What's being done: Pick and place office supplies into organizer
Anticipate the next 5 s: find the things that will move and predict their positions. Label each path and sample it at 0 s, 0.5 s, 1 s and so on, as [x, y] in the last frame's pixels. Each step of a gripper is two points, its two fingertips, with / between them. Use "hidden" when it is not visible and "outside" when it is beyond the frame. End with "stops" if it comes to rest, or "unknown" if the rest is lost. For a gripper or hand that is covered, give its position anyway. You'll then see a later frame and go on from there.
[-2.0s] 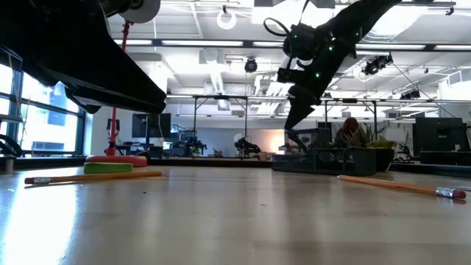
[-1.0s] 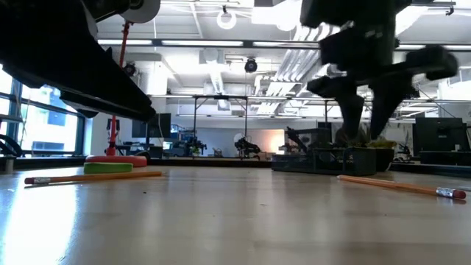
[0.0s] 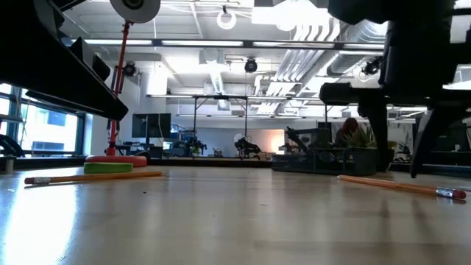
orange pencil: [402, 186] [402, 187] [400, 187] [402, 188] [380, 187] [303, 181] [270, 177] [246, 175] [221, 173] stops
robot's left gripper: [140, 125]/[133, 122] [141, 124]/[134, 121] [142, 124]/[135, 121] [141, 125]/[135, 121] [142, 125]/[135, 121] [142, 124]/[136, 121] [141, 126]/[135, 123] [140, 129]/[133, 126] [142, 127]/[137, 124] [146, 121]/[142, 117] [118, 131]/[108, 128]
robot's right gripper: [412, 177]/[387, 173] [418, 187]/[399, 184] [409, 177]/[388, 173] [422, 194]/[399, 189] [386, 185]/[377, 182] [356, 171]/[351, 169] [278, 160]/[270, 157] [269, 178]/[263, 176] [221, 140]/[220, 139] [213, 126]/[211, 125] [218, 167]/[216, 167]

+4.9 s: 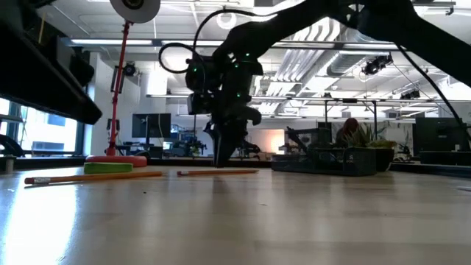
orange pencil: [218, 172] [215, 172] [213, 172] [214, 172] [215, 172] [210, 165] [198, 154] [197, 167] stops
robot's left gripper: [119, 130]/[110, 127] [118, 131]/[109, 128] [119, 131]/[111, 128] [118, 131]/[109, 128] [117, 132]/[107, 129] [117, 132]/[107, 129] [113, 137]/[104, 134] [98, 128]/[86, 124] [102, 135]/[95, 133] [92, 165]/[95, 166] [81, 135]/[84, 137]
robot's right gripper: [220, 165]/[218, 165] [214, 172]/[211, 171] [212, 159]/[209, 159] [226, 166]/[224, 166] [228, 175]/[225, 174] [228, 175]/[228, 175] [225, 122]/[225, 122] [262, 86]/[262, 86] [307, 115]/[307, 115] [314, 94]/[314, 94] [322, 101]/[322, 101]

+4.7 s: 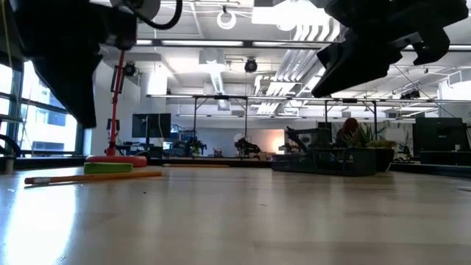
orange pencil: [94, 177] [94, 177] [95, 177] [96, 177] [97, 176] [109, 170] [121, 164] [193, 92] [218, 74] [229, 70] [232, 69]
robot's left gripper: [100, 132]/[103, 132] [72, 148]/[75, 149] [69, 165]/[73, 166] [66, 178]/[70, 180] [58, 186]/[61, 189] [57, 187]/[57, 188] [81, 171]/[81, 171] [144, 123]/[144, 123] [180, 81]/[180, 81] [195, 83]/[195, 83] [200, 84]/[201, 84]
robot's right gripper: [314, 94]/[314, 94] [325, 109]/[325, 109] [321, 106]/[321, 106] [321, 106]/[321, 106] [321, 106]/[321, 106] [321, 106]/[321, 106] [320, 105]/[320, 105] [294, 68]/[291, 68] [292, 3]/outside [267, 79]/[263, 68] [258, 73]/[256, 63]

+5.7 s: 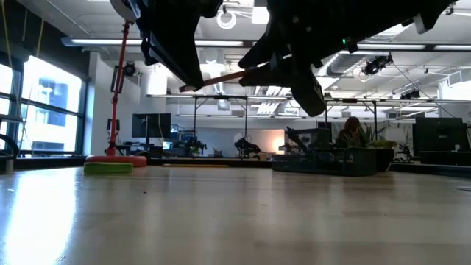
orange pencil: [236, 74] [234, 85] [239, 99] [274, 85] [310, 65] [306, 78] [296, 96] [292, 112] [290, 130] stops
robot's left gripper: [202, 91]/[202, 91] [201, 91]/[201, 91] [204, 89]/[210, 86] [197, 16]/[204, 16] [210, 29]/[214, 32] [255, 69]/[259, 70] [258, 80]/[260, 79] [252, 90]/[253, 89] [251, 91]/[251, 91] [246, 77]/[246, 77] [242, 62]/[242, 61]
robot's right gripper: [241, 81]/[240, 66] [245, 95]/[245, 94] [246, 106]/[246, 106] [258, 90]/[258, 90] [302, 66]/[302, 66] [300, 69]/[301, 69] [288, 94]/[288, 94] [283, 107]/[283, 109] [285, 112]/[286, 113] [279, 100]/[279, 100] [274, 98]/[276, 98]

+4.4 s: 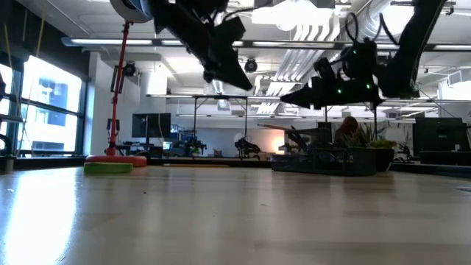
orange pencil: [290, 130] [290, 130] [290, 130] [292, 130] [294, 130] [291, 117] [300, 89] [310, 109] [304, 135] [301, 135] [298, 135]
robot's left gripper: [248, 87]/[248, 87] [244, 62]/[245, 61] [241, 60]/[241, 60] [240, 62]/[240, 62] [240, 65]/[240, 64] [239, 68]/[239, 68] [238, 72]/[238, 72] [238, 73]/[238, 72] [237, 78]/[237, 78] [228, 97]/[228, 97] [213, 114]/[213, 114]
robot's right gripper: [281, 99]/[281, 99] [278, 97]/[281, 97] [269, 124]/[271, 123] [267, 124]/[269, 123] [268, 133]/[269, 133] [263, 115]/[263, 115] [278, 76]/[278, 76] [291, 94]/[292, 94] [286, 111]/[287, 112] [288, 122]/[289, 122] [292, 98]/[294, 99]

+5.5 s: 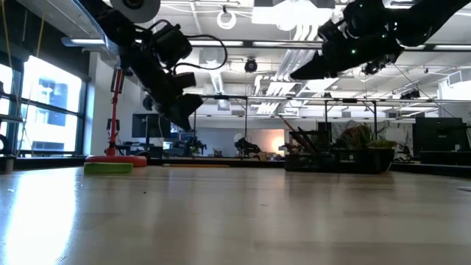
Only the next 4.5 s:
orange pencil: [197, 166] [197, 166] [197, 166] [197, 166] [197, 166] [197, 166] [197, 166] [201, 166] [199, 166] [206, 166]
robot's left gripper: [186, 125]/[187, 125] [175, 141]/[175, 141] [179, 145]/[179, 146] [177, 151]/[183, 152] [184, 158]/[185, 158] [181, 150]/[183, 150] [179, 150]/[183, 151] [185, 161]/[188, 162] [179, 163]/[181, 164] [187, 161]/[187, 161]
robot's right gripper: [291, 77]/[292, 78] [288, 69]/[288, 70] [288, 68]/[288, 70] [288, 66]/[287, 68] [288, 67]/[287, 68] [288, 67]/[288, 69] [291, 77]/[291, 80] [291, 76]/[290, 78] [290, 75]/[290, 77] [289, 71]/[288, 73]

